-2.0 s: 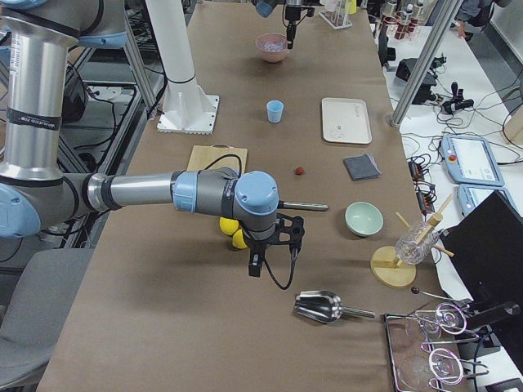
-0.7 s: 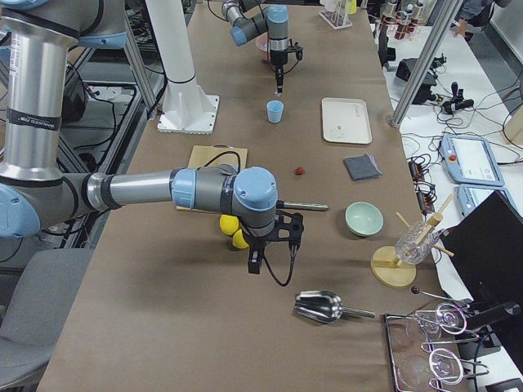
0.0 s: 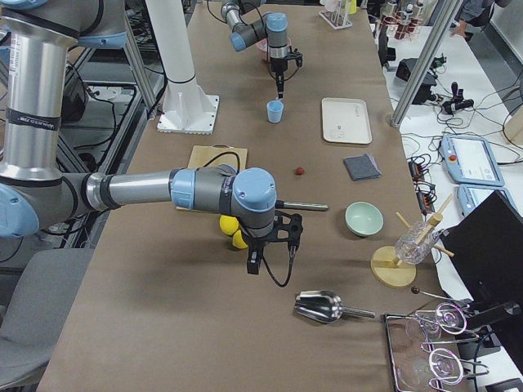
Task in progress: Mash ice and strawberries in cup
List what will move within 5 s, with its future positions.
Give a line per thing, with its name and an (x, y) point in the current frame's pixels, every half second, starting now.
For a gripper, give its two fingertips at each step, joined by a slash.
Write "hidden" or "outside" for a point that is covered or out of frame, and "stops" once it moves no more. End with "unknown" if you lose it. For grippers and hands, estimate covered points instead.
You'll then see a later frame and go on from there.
robot's left gripper: (280, 99)/(280, 101) (279, 94)/(279, 102) (283, 78)/(283, 85) (292, 46)/(292, 52) (302, 16)/(301, 21) outside/(302, 0) outside outside outside outside outside

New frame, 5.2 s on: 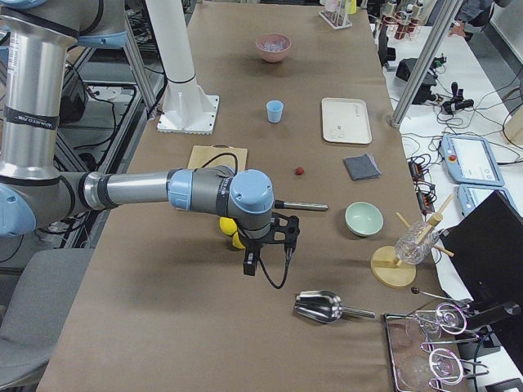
robot's right gripper: (259, 239)/(253, 269) (260, 239)/(254, 269) (260, 239)/(255, 269) (262, 231)/(258, 261) (275, 217)/(272, 245) (299, 188)/(298, 213) (303, 169)/(302, 190) (303, 158)/(304, 177) (307, 158)/(308, 175) (304, 156)/(305, 172) (302, 160)/(303, 176)

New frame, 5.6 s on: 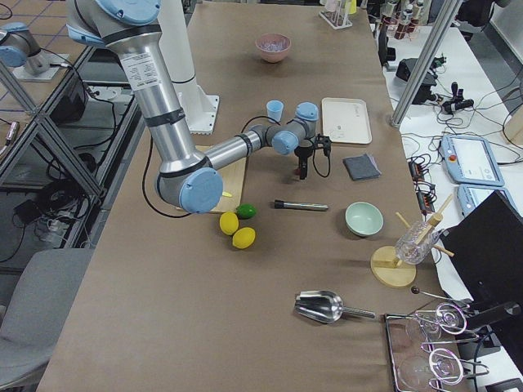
robot's right gripper: (301, 165)/(302, 180) (301, 169)/(301, 176) (303, 162)/(303, 168) (303, 140)/(303, 146) (291, 118)/(289, 123) (279, 102)/(278, 107) (278, 98)/(276, 103) (278, 98)/(277, 103) (279, 100)/(277, 105) (278, 101)/(276, 105) (279, 96)/(275, 108)

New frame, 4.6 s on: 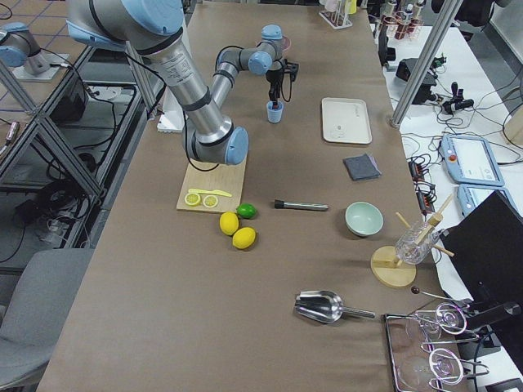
robot's right gripper: (278, 100)/(276, 106) (280, 97)/(276, 109) (291, 115)/(287, 128) (311, 138)/(310, 152) (331, 170)/(333, 186) (331, 192)/(335, 210) (324, 195)/(328, 212) (318, 201)/(321, 217) (317, 202)/(319, 216) (317, 205)/(318, 212) (316, 203)/(317, 209)

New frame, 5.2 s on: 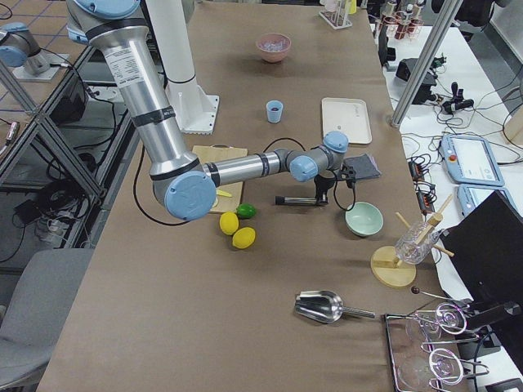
steel muddler with black tip: (301, 201) (306, 183) (311, 164) (313, 146) (310, 120) (306, 91) (300, 86) (294, 81) stops
robot's right gripper: (318, 200)/(318, 206) (328, 180)/(328, 185) (329, 159)/(330, 164) (332, 139)/(334, 145) (322, 110)/(324, 115) (317, 82)/(320, 88) (307, 73)/(309, 78) (301, 70)/(304, 75) stops

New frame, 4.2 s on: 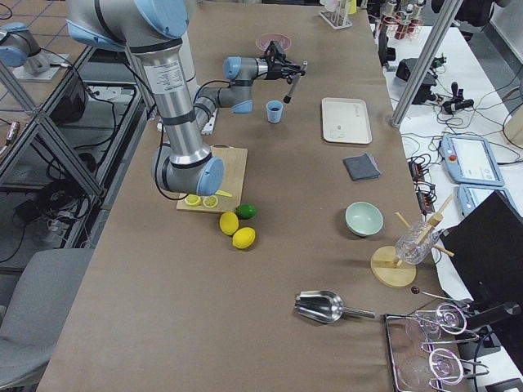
steel muddler with black tip: (295, 82) (293, 82) (292, 82) (290, 82) (288, 83) (287, 84) (285, 85) (283, 88) (286, 86) (291, 83) (294, 87)
robot's right gripper: (302, 70)/(305, 74) (300, 67)/(303, 72) (299, 69)/(302, 74) (297, 70)/(300, 74) (296, 76)/(299, 80) (294, 79)/(297, 83) (294, 69)/(297, 73) (291, 74)/(294, 78) (288, 81)/(291, 85) (293, 74)/(296, 78) (304, 69)/(307, 74)

